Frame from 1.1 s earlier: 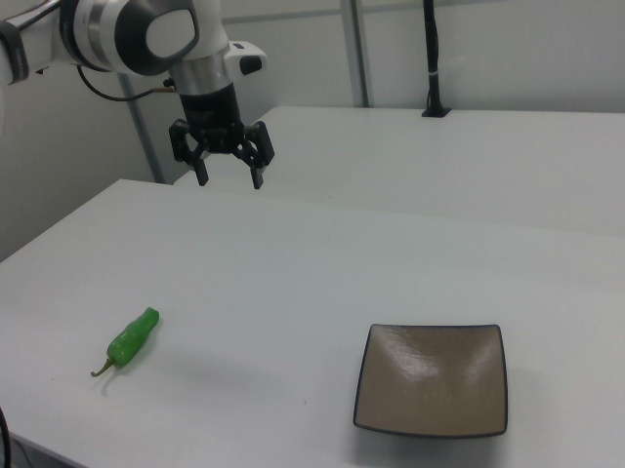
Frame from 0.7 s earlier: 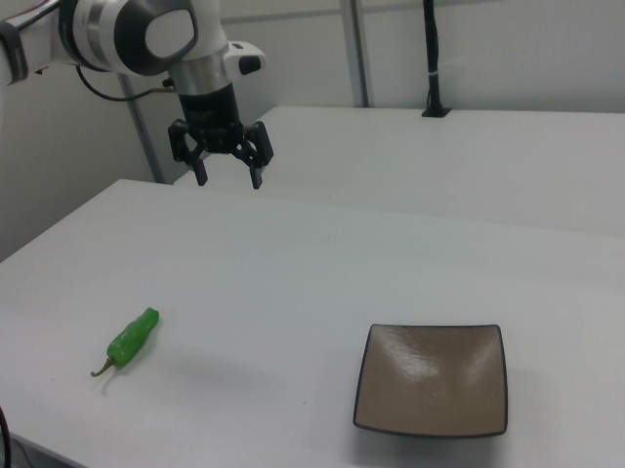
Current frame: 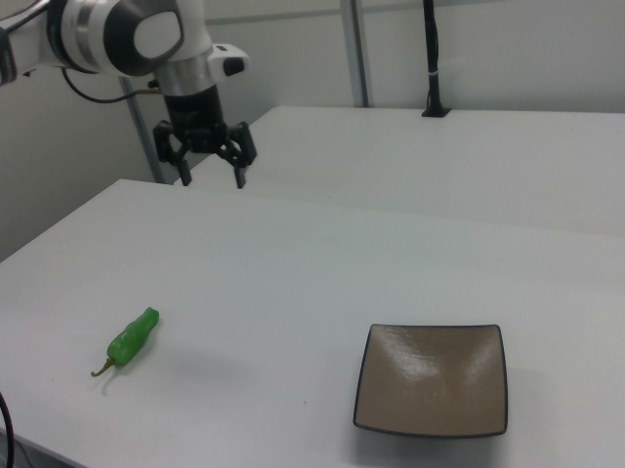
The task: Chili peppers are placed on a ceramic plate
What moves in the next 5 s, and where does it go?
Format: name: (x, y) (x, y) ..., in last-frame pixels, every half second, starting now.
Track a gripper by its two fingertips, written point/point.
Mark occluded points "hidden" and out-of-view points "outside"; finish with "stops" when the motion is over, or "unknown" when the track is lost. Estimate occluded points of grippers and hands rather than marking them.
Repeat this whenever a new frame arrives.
green chili pepper: (132, 338) (132, 338) (132, 338) (132, 338) (132, 338) (132, 339) (133, 339) (139, 325) (156, 288) (173, 250) (242, 259)
gripper: (243, 186)/(193, 184) (185, 192)/(140, 188) (149, 241)/(106, 236) (146, 293)/(106, 287) (149, 327)/(110, 320) (154, 343)/(117, 335) (147, 346)/(124, 341) (144, 346)/(127, 343) (146, 315)/(129, 312) (184, 257)/(165, 254) (257, 255)/(234, 253)

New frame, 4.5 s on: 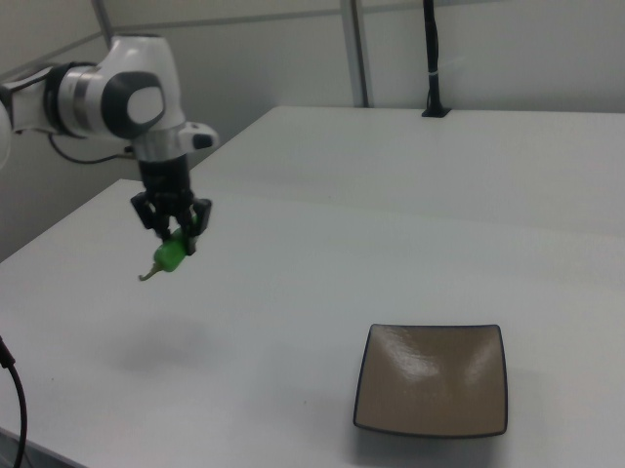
green chili pepper: (175, 247) (248, 260) (322, 286) (395, 324) (410, 343) (423, 362) (432, 374) stops
gripper: (191, 254)/(171, 251) (262, 257)/(240, 255) (351, 290)/(326, 288) (413, 328)/(388, 328) (435, 351)/(410, 351) (443, 375)/(418, 374) (456, 377)/(409, 375) (460, 357)/(402, 352) (394, 260)/(339, 252) (283, 199)/(231, 191) (222, 186)/(175, 179)

